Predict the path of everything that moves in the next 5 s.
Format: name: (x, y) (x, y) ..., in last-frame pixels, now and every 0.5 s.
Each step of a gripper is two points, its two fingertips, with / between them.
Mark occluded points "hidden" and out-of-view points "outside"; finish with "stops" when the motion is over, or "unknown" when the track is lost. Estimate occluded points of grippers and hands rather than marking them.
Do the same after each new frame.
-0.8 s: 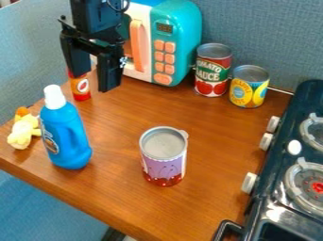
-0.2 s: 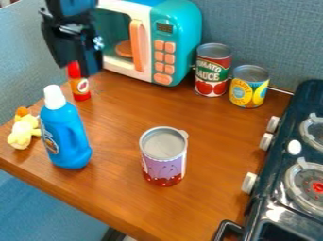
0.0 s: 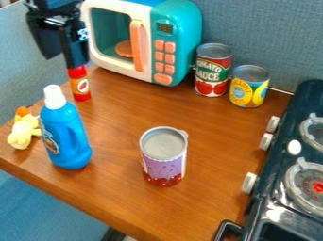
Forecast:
blue detergent bottle with white cap: (64, 130) (64, 130) (64, 130) (64, 130) (73, 121) (97, 97) (120, 74) (131, 73) (131, 82) (132, 86) (134, 88)
black robot gripper: (52, 56)/(77, 65) (38, 68)/(62, 80) (34, 83)/(58, 96) (40, 85)/(63, 100) (52, 78)/(74, 92) (75, 57)/(94, 66) (98, 35)/(114, 41) (112, 38)/(126, 42) (115, 48)/(128, 52) (115, 53)/(133, 57) (113, 53)/(139, 59)

